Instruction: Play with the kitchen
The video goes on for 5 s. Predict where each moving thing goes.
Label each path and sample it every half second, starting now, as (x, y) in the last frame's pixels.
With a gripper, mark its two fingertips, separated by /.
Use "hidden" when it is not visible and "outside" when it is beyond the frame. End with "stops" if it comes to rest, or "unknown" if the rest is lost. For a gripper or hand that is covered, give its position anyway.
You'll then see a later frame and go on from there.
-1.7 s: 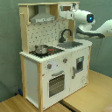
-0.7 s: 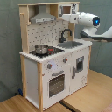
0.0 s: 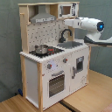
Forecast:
gripper: (65, 21)/(72, 20) (66, 24)/(72, 24) (67, 29)/(73, 28) (70, 31)/(76, 30) (71, 35)/(77, 35) (71, 41)/(77, 40) (70, 48)/(76, 46) (69, 57)/(75, 55) (68, 62)/(74, 59) (66, 61)/(72, 58) (62, 61)/(68, 59)

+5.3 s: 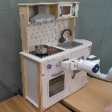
gripper: (61, 62)/(67, 60) (63, 65)/(69, 63) (66, 67)/(71, 66) (66, 69)/(72, 69) (66, 70)/(72, 72) (66, 70)/(71, 73) (66, 70)/(70, 74) (66, 71)/(70, 76) (67, 71)/(70, 77) (67, 70)/(69, 77) (66, 69)/(68, 77)

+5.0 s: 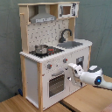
gripper: (66, 69)/(68, 77) (63, 68)/(64, 77) (62, 66)/(63, 75) (62, 64)/(64, 73) (62, 63)/(64, 71) (62, 61)/(65, 68) (62, 60)/(65, 66) (61, 62)/(65, 66) (60, 64)/(65, 67) (58, 65)/(63, 67) (55, 65)/(61, 66)

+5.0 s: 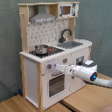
gripper: (55, 65)/(61, 66) (53, 67)/(59, 66) (50, 68)/(56, 66) (47, 67)/(54, 65) (48, 67)/(55, 64) (52, 65)/(59, 63) (57, 64)/(64, 63) (61, 64)/(67, 62) (63, 62)/(70, 59) (66, 62)/(72, 59) (64, 62)/(70, 59)

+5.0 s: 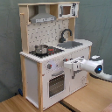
gripper: (64, 62)/(70, 59) (61, 60)/(67, 59) (62, 61)/(68, 60) (64, 59)/(69, 59) (63, 53)/(69, 54) (63, 49)/(69, 51) (63, 46)/(69, 49) (64, 41)/(70, 47) (65, 36)/(71, 43) (65, 31)/(70, 40) (62, 28)/(67, 37)

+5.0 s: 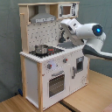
gripper: (62, 28)/(67, 37) (58, 28)/(64, 37) (55, 30)/(61, 38) (52, 32)/(59, 41) (50, 34)/(57, 41) (50, 34)/(58, 41) (49, 35)/(57, 42) (48, 38)/(57, 43) (47, 40)/(56, 45) (47, 43)/(56, 47) (46, 46)/(56, 49)

